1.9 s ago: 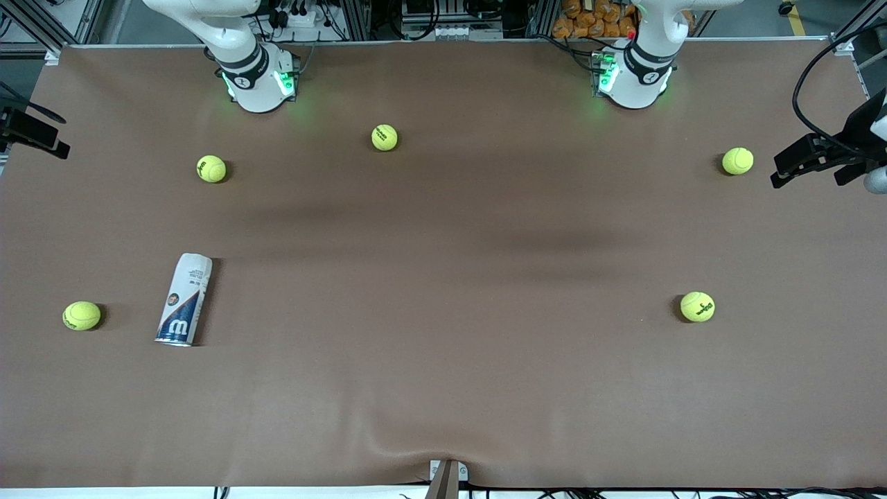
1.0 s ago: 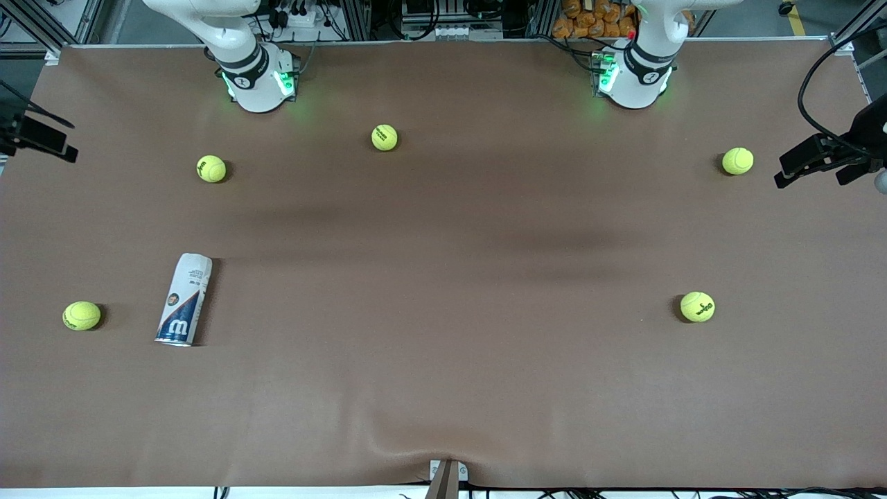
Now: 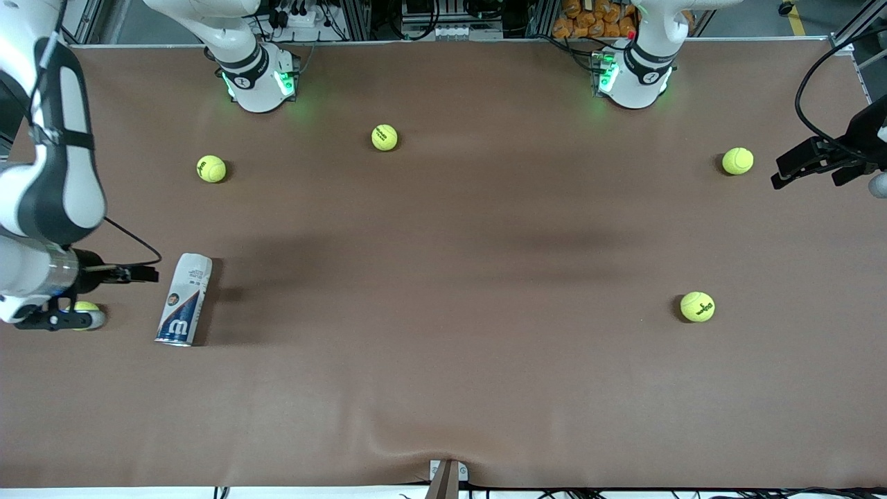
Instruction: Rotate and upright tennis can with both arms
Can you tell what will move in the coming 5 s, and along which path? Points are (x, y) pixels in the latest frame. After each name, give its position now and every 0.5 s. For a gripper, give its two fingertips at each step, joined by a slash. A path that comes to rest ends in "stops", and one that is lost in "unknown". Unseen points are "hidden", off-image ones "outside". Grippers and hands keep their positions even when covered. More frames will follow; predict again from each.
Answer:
white and blue tennis can: (184, 299) (184, 299) (184, 299) (184, 299) (184, 299) (187, 299) (210, 306) (248, 316) (296, 317) (359, 303) (415, 288)
robot's right gripper: (111, 277)/(153, 276) (146, 292)/(184, 290) (161, 299)/(197, 296) (168, 296)/(203, 293) (173, 293)/(208, 289) (179, 293)/(210, 290) (185, 294)/(207, 291) (204, 309)/(226, 300) (297, 326)/(319, 308) (359, 321)/(371, 296) (409, 303)/(413, 279)

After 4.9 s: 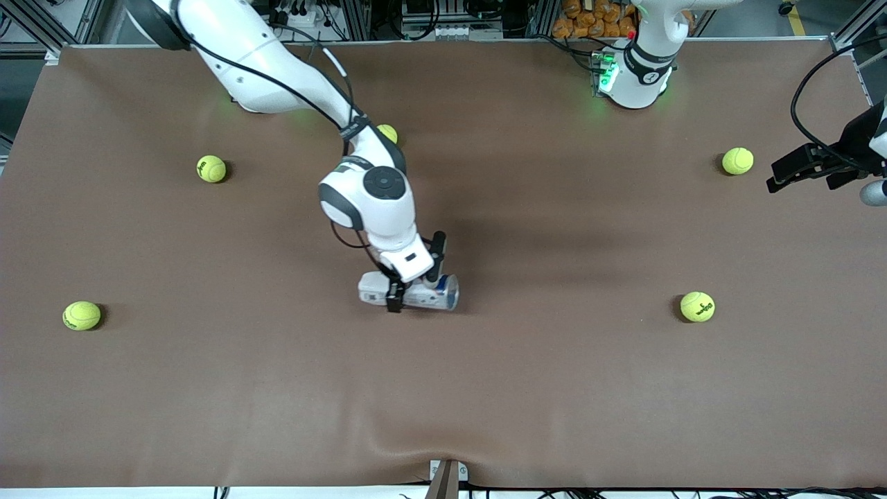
white and blue tennis can: (409, 291) (435, 280) (438, 285) stops
robot's left gripper: (772, 188)/(827, 184) (770, 189)/(824, 185) (768, 190)/(822, 186) (749, 194)/(798, 192) (712, 210)/(751, 210) (681, 237)/(706, 240) (648, 260)/(665, 272) (610, 280)/(615, 292) (574, 292)/(573, 304) (534, 300)/(535, 308) (500, 300)/(502, 305)
robot's right gripper: (399, 308)/(405, 284) (428, 297)/(430, 273) (432, 299)/(435, 269) (436, 289)/(441, 259) (419, 294)/(433, 263) (330, 329)/(365, 298) (197, 295)/(256, 278) (70, 219)/(137, 219) (68, 150)/(129, 156) (38, 158)/(93, 167) (48, 153)/(103, 161)

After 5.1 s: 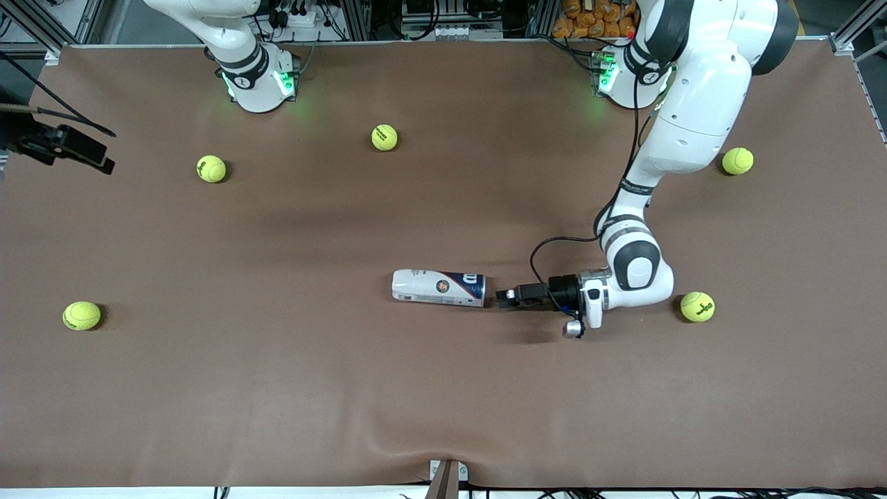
white and blue tennis can: (439, 288) (439, 288) (438, 289) (439, 295) (439, 298) (469, 286) (498, 272) hidden (491, 241) (469, 234) (454, 235)
robot's left gripper: (495, 298)/(497, 304) (479, 290)/(482, 295) (469, 288)/(471, 290) (468, 295)/(468, 295) (473, 300)/(474, 301) (490, 290)/(492, 290) (502, 271)/(504, 271) (508, 246)/(511, 245) (491, 234)/(493, 233) (457, 234)/(459, 233) (442, 235)/(444, 234)
robot's right gripper: (56, 160)/(109, 168) (63, 172)/(116, 180) (48, 169)/(102, 177) (48, 169)/(103, 178) (43, 171)/(100, 175) (41, 167)/(99, 171) (40, 169)/(97, 172) (34, 170)/(91, 173) (26, 170)/(84, 173) (32, 175)/(92, 176) (33, 176)/(91, 178)

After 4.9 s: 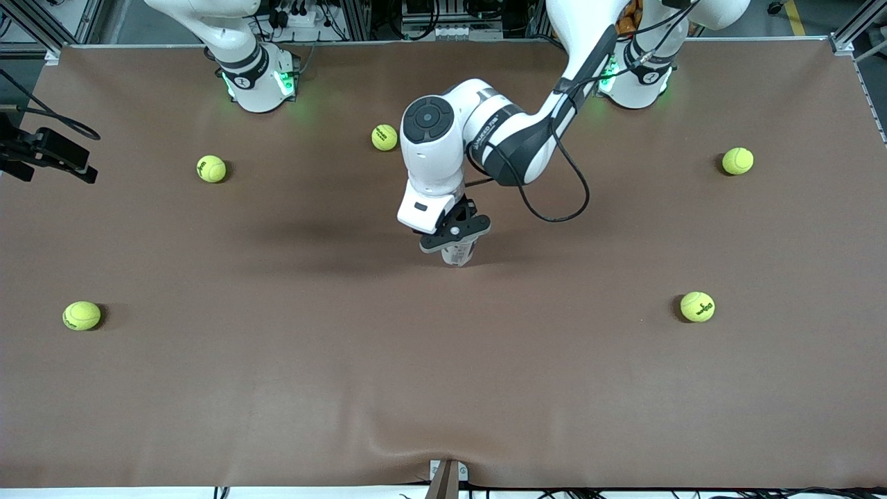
robot's left gripper: (444, 235)/(446, 234) (435, 239)/(440, 238) (421, 245)/(447, 236) (405, 238)/(447, 226) (452, 254)/(498, 239) (541, 296)/(586, 276) (653, 313)/(700, 293) (730, 309)/(780, 290) (734, 298)/(785, 281) (741, 286)/(793, 269) (758, 250)/(812, 236)
robot's right gripper: (34, 176)/(92, 178) (29, 176)/(86, 179) (29, 175)/(86, 178) (29, 174)/(86, 177) (28, 174)/(84, 177) (28, 173)/(85, 177) (30, 173)/(86, 178) (31, 172)/(87, 176) (42, 170)/(100, 172) (59, 162)/(118, 161) (66, 161)/(126, 156)

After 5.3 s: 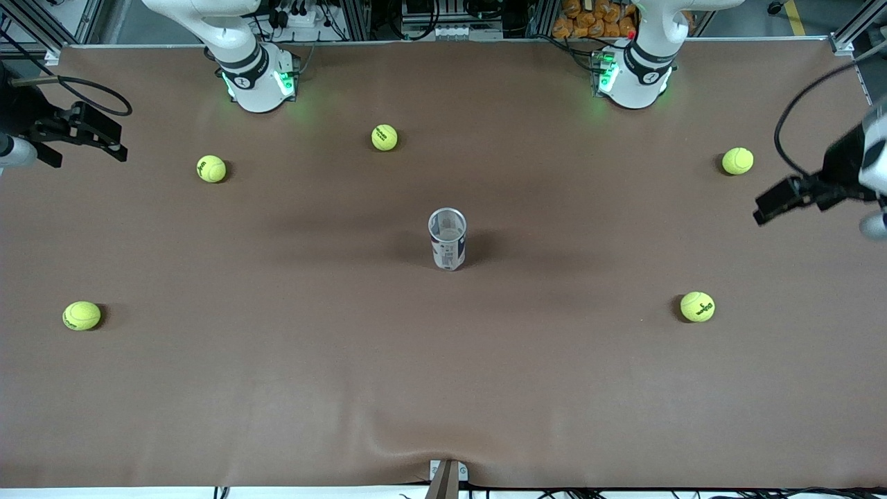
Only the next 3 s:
robot's left gripper: (759, 221)/(816, 207) (746, 178)/(803, 166) (765, 189)/(824, 183) (776, 190)/(833, 188) (772, 190)/(829, 188) (770, 187)/(827, 184) (755, 181)/(815, 180)

